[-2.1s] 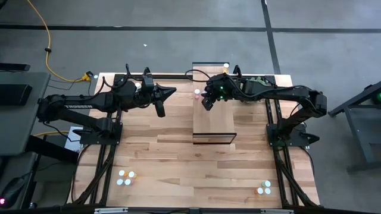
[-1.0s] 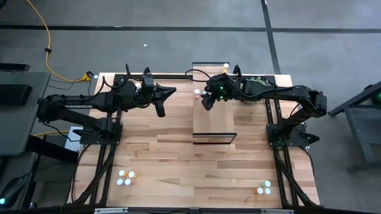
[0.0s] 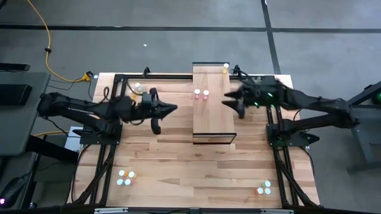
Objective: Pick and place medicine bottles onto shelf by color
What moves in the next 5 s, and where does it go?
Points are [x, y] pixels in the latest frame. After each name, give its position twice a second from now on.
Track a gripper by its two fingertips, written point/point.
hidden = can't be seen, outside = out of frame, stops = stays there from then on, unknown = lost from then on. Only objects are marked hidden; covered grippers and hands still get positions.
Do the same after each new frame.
robot's left gripper: [178, 106]/[178, 106] [175, 105]/[175, 105] [175, 105]/[175, 105] [172, 98]/[174, 107] [171, 96]/[173, 110] [170, 103]/[171, 117] [162, 136]/[161, 149] [140, 169]/[138, 183] [126, 177]/[127, 191] stops
robot's right gripper: [222, 103]/[224, 96] [232, 102]/[232, 96] [231, 105]/[231, 98] [231, 106]/[231, 98] [230, 106]/[230, 99] [230, 106]/[230, 99] [229, 109]/[230, 102] stops

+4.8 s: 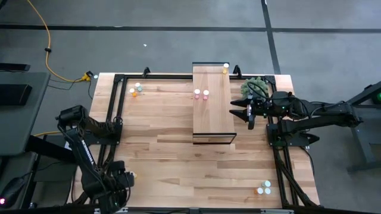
purple medicine bottle: hidden hidden hidden hidden [131, 176] [155, 148] [178, 120] [196, 117] [201, 116] [204, 115] [204, 116]
robot's left gripper: [127, 178]/[127, 190] [127, 178]/[128, 189] [128, 179]/[129, 189] [129, 181]/[129, 187] [128, 185]/[128, 190] [143, 164]/[143, 169] [178, 112]/[179, 117] [196, 114]/[197, 119] [203, 113]/[204, 118] stops
robot's right gripper: [229, 110]/[230, 103] [229, 110]/[230, 103] [229, 110]/[230, 102] [229, 110]/[230, 102] [229, 109]/[230, 102] [229, 110]/[230, 102] [223, 115]/[224, 108] [208, 123]/[209, 115] [207, 121]/[208, 112] [200, 121]/[202, 112] [201, 119]/[202, 113]

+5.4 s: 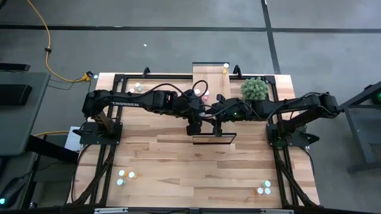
purple medicine bottle: [204, 116] [204, 117] [201, 121] [201, 121] [201, 121] [201, 121] [200, 119] [201, 111] [199, 104] stops
robot's left gripper: [203, 112]/[204, 117] [203, 111]/[204, 118] [201, 107]/[203, 117] [182, 107]/[185, 114] [183, 110]/[185, 117] [183, 109]/[185, 117] [183, 111]/[185, 119] [187, 106]/[189, 114] [191, 98]/[193, 105] [197, 96]/[198, 105] [197, 95]/[198, 103]
robot's right gripper: [202, 119]/[202, 114] [203, 119]/[203, 114] [203, 117]/[204, 114] [203, 123]/[205, 114] [197, 126]/[199, 116] [201, 125]/[202, 119] [202, 124]/[202, 120] [200, 115]/[201, 111] [197, 107]/[198, 104] stops

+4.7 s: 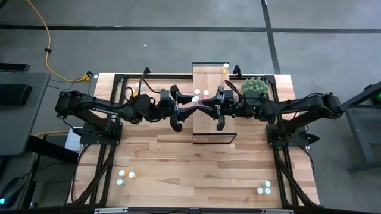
purple medicine bottle: [198, 102] [198, 102] [198, 102] [199, 103] [199, 102] [198, 100] [209, 102] [216, 101] [215, 98] stops
robot's left gripper: [198, 97]/[199, 106] [196, 94]/[198, 102] [197, 96]/[198, 101] [198, 99]/[198, 103] [198, 98]/[199, 103] [196, 94]/[197, 98] [209, 101]/[210, 105] [216, 90]/[219, 94] [215, 95]/[219, 98] stops
robot's right gripper: [198, 107]/[198, 103] [198, 107]/[198, 103] [198, 107]/[198, 103] [198, 109]/[198, 105] [199, 109]/[199, 103] [212, 100]/[215, 92] [218, 99]/[220, 91] [228, 88]/[232, 81] stops

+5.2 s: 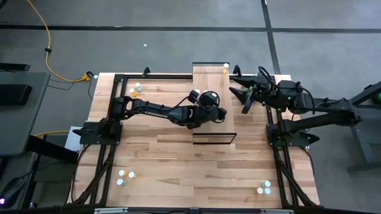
robot's left gripper: [213, 94]/[217, 97] [211, 93]/[219, 98] [211, 96]/[219, 102] [209, 96]/[217, 103] [209, 102]/[213, 112] [173, 102]/[168, 114] [153, 90]/[150, 101] [157, 97]/[154, 108] [159, 95]/[156, 105] stops
robot's right gripper: [229, 87]/[233, 79] [229, 88]/[233, 80] [229, 88]/[233, 80] [229, 88]/[233, 80] [229, 88]/[233, 81] [228, 94]/[230, 86] [228, 95]/[230, 86] [227, 99]/[229, 91] [228, 135]/[228, 131] [267, 191]/[273, 186] [269, 197]/[277, 192]

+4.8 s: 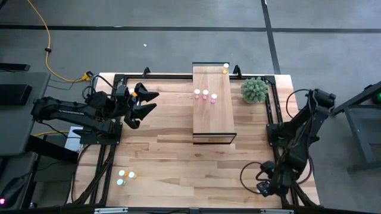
robot's right gripper: [270, 195]/[278, 191] [267, 193]/[275, 189] [266, 193]/[273, 189] [265, 194]/[271, 189] [264, 197]/[270, 192] [265, 195]/[270, 191] [265, 196]/[269, 193] [266, 209]/[268, 205] [230, 146]/[231, 142] [226, 83]/[230, 80] [226, 81]/[230, 79]

